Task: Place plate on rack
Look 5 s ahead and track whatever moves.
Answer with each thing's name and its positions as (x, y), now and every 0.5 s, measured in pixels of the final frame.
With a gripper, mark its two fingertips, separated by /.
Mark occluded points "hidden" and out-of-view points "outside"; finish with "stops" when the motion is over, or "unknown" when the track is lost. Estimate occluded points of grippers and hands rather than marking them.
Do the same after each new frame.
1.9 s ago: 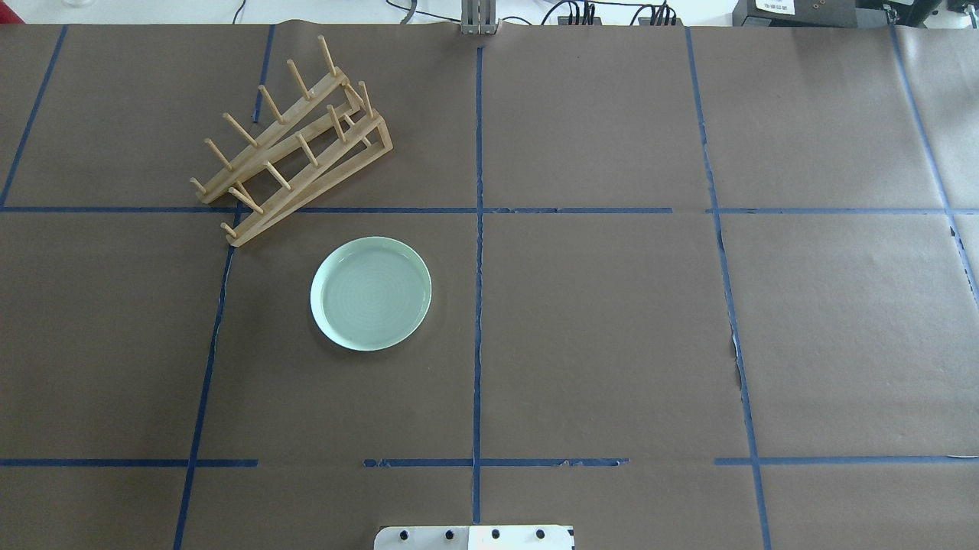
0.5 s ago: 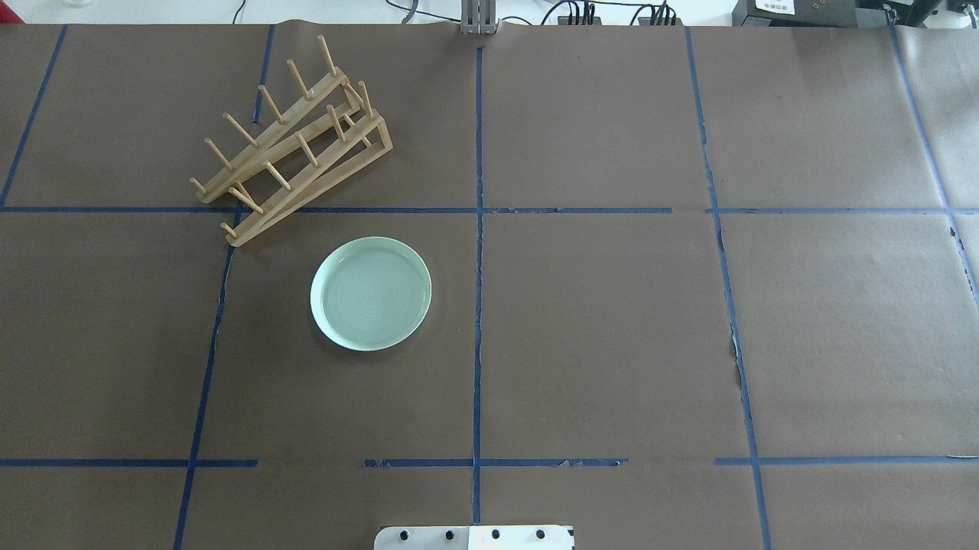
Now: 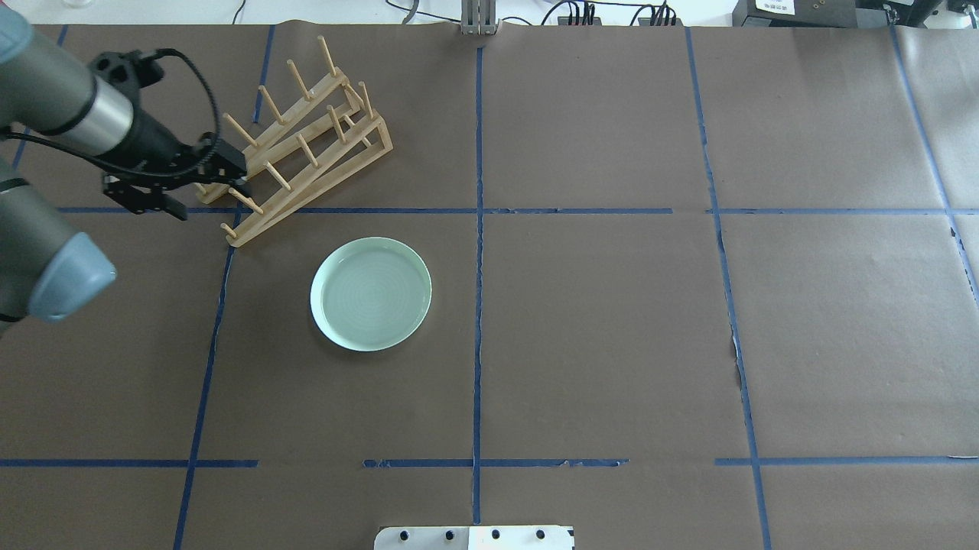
pale green plate: (370, 293) (370, 293) (370, 293) (370, 293) (367, 283) (373, 243) (372, 174) (332, 69) (309, 17) (306, 25) (314, 49)
robot gripper: (249, 196)/(208, 192) (342, 228)/(306, 238) (427, 257)/(395, 279) (426, 257)/(398, 277) (414, 254)/(401, 264) (400, 208)/(394, 215) (390, 157)/(385, 165) outside outside (288, 0)/(278, 5) (304, 10)/(295, 17)

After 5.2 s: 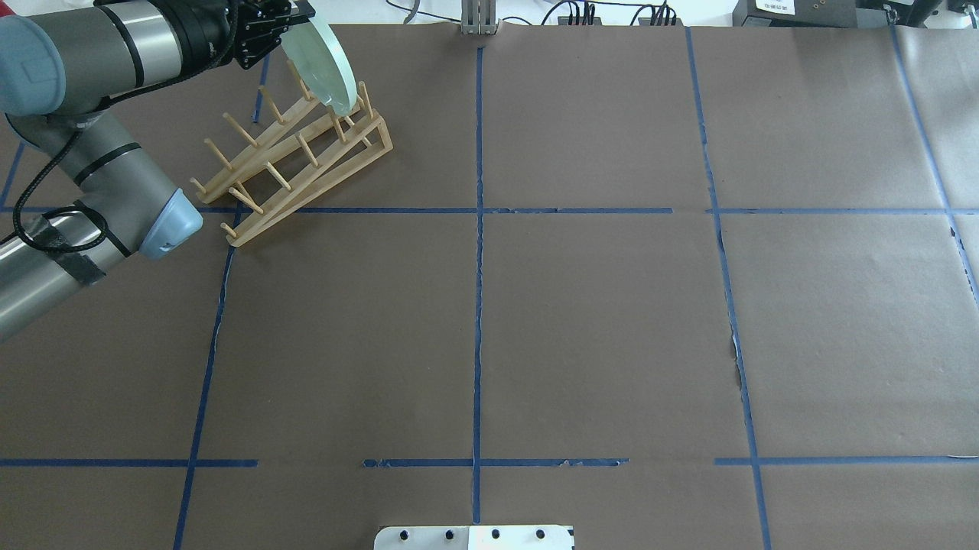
robot gripper: (312, 15)/(303, 23) (323, 32)/(315, 40) (326, 36)/(318, 46) (299, 17)/(280, 48) (179, 43)/(135, 74) (92, 82)/(41, 99) outside outside outside outside outside

